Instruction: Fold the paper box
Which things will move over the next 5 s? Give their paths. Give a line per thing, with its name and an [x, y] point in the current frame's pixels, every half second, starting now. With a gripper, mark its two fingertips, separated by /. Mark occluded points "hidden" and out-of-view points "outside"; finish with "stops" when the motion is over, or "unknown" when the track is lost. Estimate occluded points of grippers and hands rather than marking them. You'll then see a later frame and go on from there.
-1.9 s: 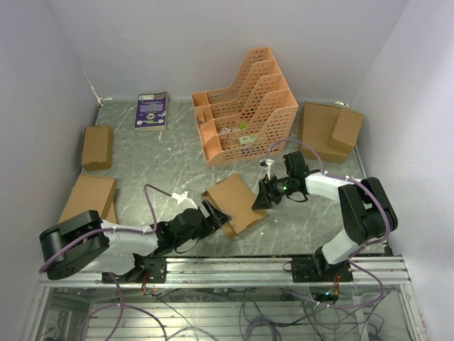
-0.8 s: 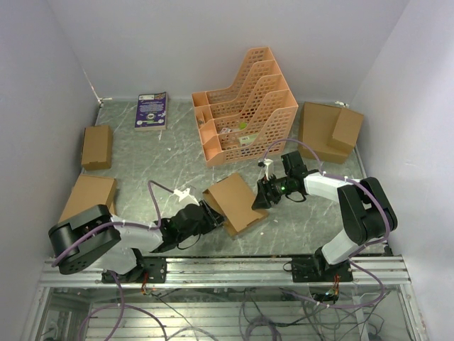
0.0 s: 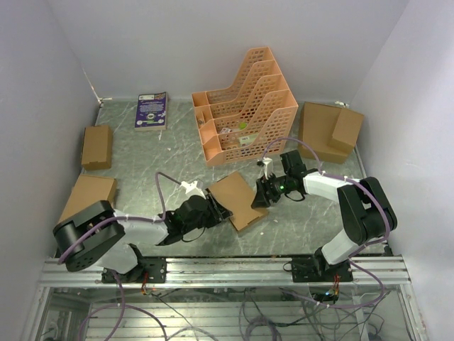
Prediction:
robot's left gripper: [226, 214]/[231, 211] [205, 210]/[218, 203] [204, 195]/[214, 189] [213, 187]/[213, 187] [201, 192]/[212, 189] [213, 224]/[226, 220] [222, 227]/[229, 224] [226, 225]/[230, 224] [206, 202]/[221, 198] [200, 194]/[214, 189] [216, 186]/[217, 186]
robot's right gripper: [251, 206]/[256, 201] [249, 209]/[254, 204] [249, 209]/[254, 205] [249, 210]/[254, 206] [249, 210]/[254, 206] [249, 211]/[253, 206] [249, 211]/[253, 206] [248, 209]/[253, 204] [253, 201]/[260, 195] [246, 187]/[253, 185] [245, 185]/[251, 184]

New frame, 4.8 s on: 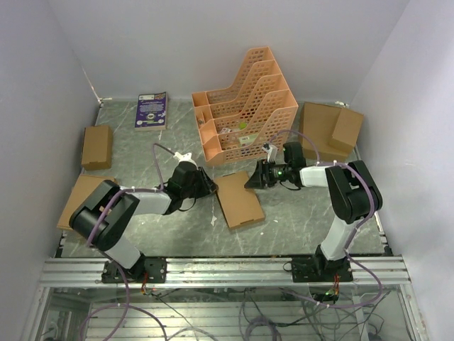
brown cardboard box: [239, 200] [240, 201] [242, 202] [244, 201] [242, 198] [219, 190] [173, 182] [164, 181] stops
robot's left gripper: [213, 187]/[217, 186] [209, 179]/[220, 176] [208, 200]/[218, 193] [224, 199]/[233, 191] [232, 195]/[236, 192] [212, 179]/[219, 179] [167, 166]/[174, 169] [165, 163]/[176, 173] [176, 171]/[192, 184] [156, 159]/[166, 159] [134, 169]/[137, 167]
robot's right gripper: [245, 186]/[251, 184] [248, 187]/[251, 187] [253, 188]/[255, 189] [255, 188]/[257, 190] [256, 187]/[258, 190] [277, 161]/[283, 160] [281, 160]/[286, 158] [282, 161]/[287, 159] [283, 161]/[288, 159] [262, 169]/[263, 169] [200, 181]/[201, 180]

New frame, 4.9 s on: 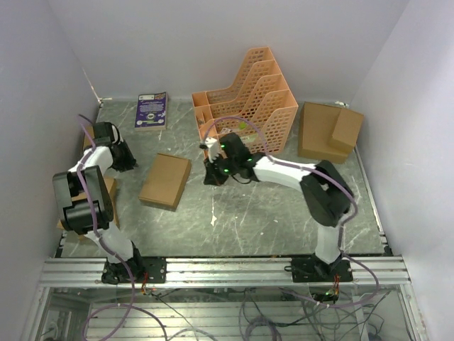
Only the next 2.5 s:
robot's left gripper: [133, 168]/[137, 166] [145, 175]/[148, 174] [145, 175]/[148, 174] [142, 182]/[146, 180] [130, 170]/[139, 167] [135, 113]/[151, 110]
robot's right gripper: [205, 183]/[206, 182] [188, 177]/[189, 177] [190, 173]/[191, 173] [187, 187]/[188, 186] [194, 183]/[194, 183] [257, 127]/[272, 101]

